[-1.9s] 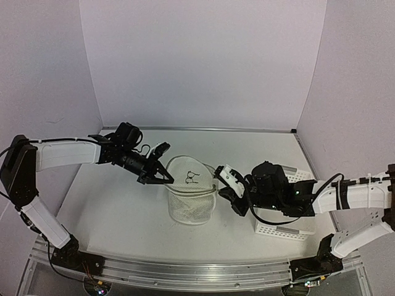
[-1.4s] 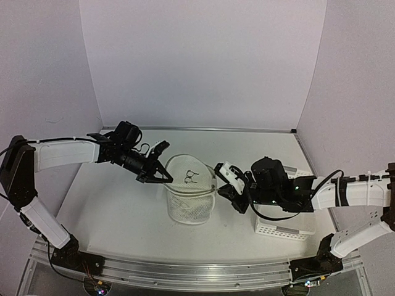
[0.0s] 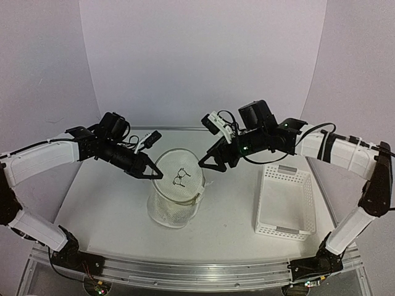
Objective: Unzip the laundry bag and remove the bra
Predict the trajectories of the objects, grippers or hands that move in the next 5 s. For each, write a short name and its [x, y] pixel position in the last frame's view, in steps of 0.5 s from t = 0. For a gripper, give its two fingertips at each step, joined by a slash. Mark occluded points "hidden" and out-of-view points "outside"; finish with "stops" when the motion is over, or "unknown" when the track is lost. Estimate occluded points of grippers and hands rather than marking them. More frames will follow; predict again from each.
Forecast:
white mesh laundry bag: [177, 188] [176, 189] [180, 196] [189, 202] [186, 202] [183, 203] [183, 204] [184, 205] [184, 199] [180, 193] [180, 191]
yellow bra with black straps: hidden hidden hidden hidden hidden [189, 201] [189, 201] [191, 201] [192, 197] [189, 187] [185, 178]
robot's left gripper: [162, 176]/[162, 176] [161, 178]/[161, 178] [160, 183]/[161, 183] [156, 178]/[162, 182] [163, 174]/[169, 176] [166, 181]/[172, 181] [172, 176]/[181, 176] [173, 183]/[182, 184] [178, 178]/[178, 178] [176, 159]/[176, 159] [170, 160]/[170, 160]
robot's right gripper: [200, 164]/[208, 154] [182, 166]/[187, 162] [185, 170]/[186, 170] [197, 180]/[197, 180] [199, 190]/[199, 189] [190, 194]/[191, 193] [191, 194]/[191, 193] [190, 201]/[190, 200] [188, 203]/[187, 202] [176, 212]/[176, 211] [179, 219]/[177, 205]

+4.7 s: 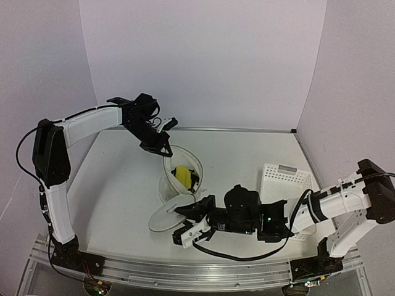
white mesh laundry bag: [177, 189] [182, 193] [187, 197] [190, 202] [193, 204] [196, 205] [196, 205] [196, 203] [196, 198] stops
robot's left gripper: [171, 156]/[172, 156] [170, 162]/[170, 162] [168, 168]/[168, 168] [168, 169]/[168, 169] [165, 183]/[165, 183] [166, 185]/[166, 185] stops
robot's right gripper: [177, 216]/[176, 209] [192, 217]/[191, 202] [220, 205]/[226, 184] [210, 183]/[222, 166] [182, 185]/[193, 180] [186, 184]/[200, 186] [192, 187]/[208, 190] [188, 186]/[203, 189] [187, 177]/[200, 179] [187, 173]/[200, 174] [188, 183]/[199, 183]

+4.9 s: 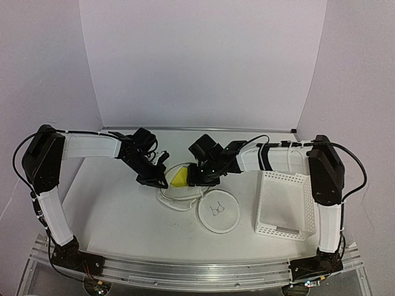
yellow bra with black straps: [184, 178] [183, 179] [183, 178] [184, 176] [187, 175] [191, 175] [198, 154] [217, 137] [257, 143] [278, 176] [279, 191]
robot's left gripper: [166, 187]/[167, 187] [167, 187]/[167, 187] [167, 187]/[167, 187] [167, 187]/[167, 187] [168, 180]/[168, 180] [170, 165]/[170, 165] [170, 166]/[170, 166] [170, 169]/[170, 169] [170, 169]/[170, 169] [170, 173]/[171, 173] [171, 173]/[171, 173]
robot's right gripper: [188, 182]/[199, 182] [188, 183]/[198, 183] [186, 176]/[195, 176] [190, 175]/[191, 175] [197, 170]/[198, 170] [201, 177]/[202, 177] [217, 145]/[218, 145] [228, 128]/[229, 128] [272, 135]/[273, 135] [296, 175]/[297, 175] [298, 192]/[298, 193]

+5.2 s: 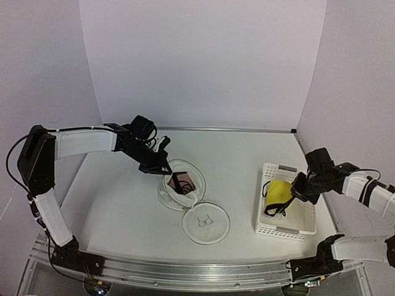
robot's left gripper: [171, 173]/[171, 173] [170, 175]/[170, 175] [166, 179]/[167, 179] [163, 180]/[163, 180] [159, 178]/[159, 178] [160, 179]/[160, 179] [162, 181]/[162, 181] [166, 181]/[166, 181] [166, 184]/[166, 184] [163, 189]/[163, 189] [162, 191]/[162, 191]
robot's right gripper: [293, 193]/[294, 193] [289, 187]/[298, 194] [298, 173]/[308, 181] [269, 153]/[281, 159] [197, 165]/[211, 165] [173, 183]/[184, 182] [177, 190]/[189, 187] [184, 184]/[200, 181] [179, 189]/[195, 187] [177, 183]/[192, 181] [174, 181]/[188, 179]

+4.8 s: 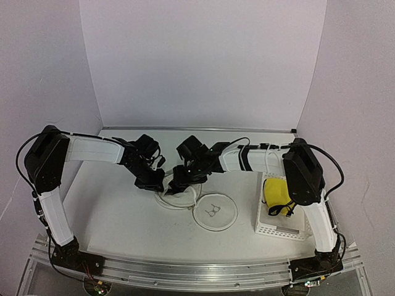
white mesh laundry bag: [196, 199] [196, 199] [198, 201] [200, 203] [198, 208] [194, 214] [200, 209] [205, 203] [202, 212] [199, 220] [199, 220]
pink bra with black straps: [180, 183] [180, 184] [181, 184] [184, 184] [186, 186] [187, 189] [188, 183] [186, 182] [187, 189] [189, 194] [189, 194]
robot's left gripper: [162, 191]/[162, 191] [162, 191]/[162, 191] [162, 191]/[162, 191] [162, 191]/[163, 191] [163, 185]/[163, 185] [167, 175]/[167, 175] [169, 177]/[169, 177] [168, 190]/[168, 190] stops
robot's right gripper: [175, 182]/[189, 180] [175, 184]/[190, 181] [179, 190]/[184, 190] [184, 187]/[185, 187] [189, 190]/[190, 189] [186, 199]/[186, 198] [193, 188]/[194, 187] [190, 173]/[191, 172] [195, 203]/[197, 199] [189, 201]/[197, 186] [182, 186]/[189, 171]

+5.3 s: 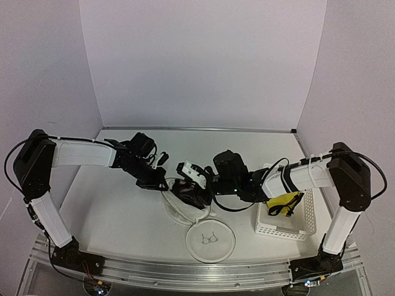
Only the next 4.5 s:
pink bra with black straps: [189, 194] [190, 194] [190, 194] [190, 193] [190, 193] [190, 194] [190, 191] [190, 174] [196, 158] [223, 141]
robot's right gripper: [180, 195]/[186, 180] [184, 198]/[189, 185] [185, 197]/[190, 183] [185, 195]/[191, 182] [183, 189]/[188, 176] [184, 195]/[187, 185] [186, 189]/[186, 188] [192, 164]/[193, 163] [201, 145]/[202, 144] [230, 123]/[231, 123]

